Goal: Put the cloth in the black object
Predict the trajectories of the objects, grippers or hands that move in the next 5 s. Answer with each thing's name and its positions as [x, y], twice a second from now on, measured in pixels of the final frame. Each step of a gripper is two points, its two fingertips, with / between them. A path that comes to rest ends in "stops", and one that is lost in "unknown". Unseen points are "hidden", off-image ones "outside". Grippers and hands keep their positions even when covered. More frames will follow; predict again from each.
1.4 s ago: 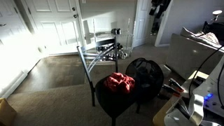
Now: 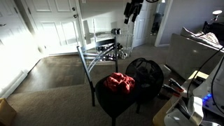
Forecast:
gripper: [133, 22]/[126, 23] [133, 28]/[126, 30] [133, 28]/[126, 30] [133, 28]/[126, 30] [133, 28]/[126, 30] [133, 28]/[126, 30] [133, 28]/[126, 30] [126, 36]/[118, 38] [123, 42]/[115, 45] [123, 49]/[116, 53] [123, 51]/[116, 55]

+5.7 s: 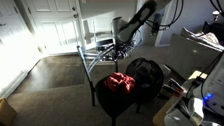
red cloth: [120, 83] [120, 83] [120, 83] [120, 83] [120, 83] [120, 83] [120, 83] [120, 83] [120, 80] [121, 77] [123, 73]
gripper: [123, 58]/[116, 62] [125, 69]/[120, 74] [125, 71]/[120, 75] [124, 70]/[120, 75] [123, 70]/[119, 75] [124, 75]/[120, 80] [126, 82]/[122, 86] [124, 82]/[122, 84] [124, 74]/[123, 74] [128, 69]/[128, 69] [128, 65]/[128, 66]

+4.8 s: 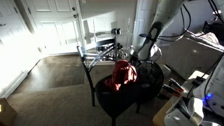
red cloth: [122, 75] [124, 69] [128, 67] [129, 66] [129, 66] [132, 61] [139, 55] [145, 53] [148, 51] [148, 57] [144, 71]
gripper: [129, 67]/[128, 68] [130, 59]/[129, 59] [134, 56]/[133, 56] [134, 57]/[133, 57] [134, 58]/[133, 59] [136, 52]/[135, 52] [145, 41]/[144, 41] [152, 40]/[151, 40] [153, 38]/[152, 38] [158, 37]/[157, 37] [159, 38]/[156, 37]

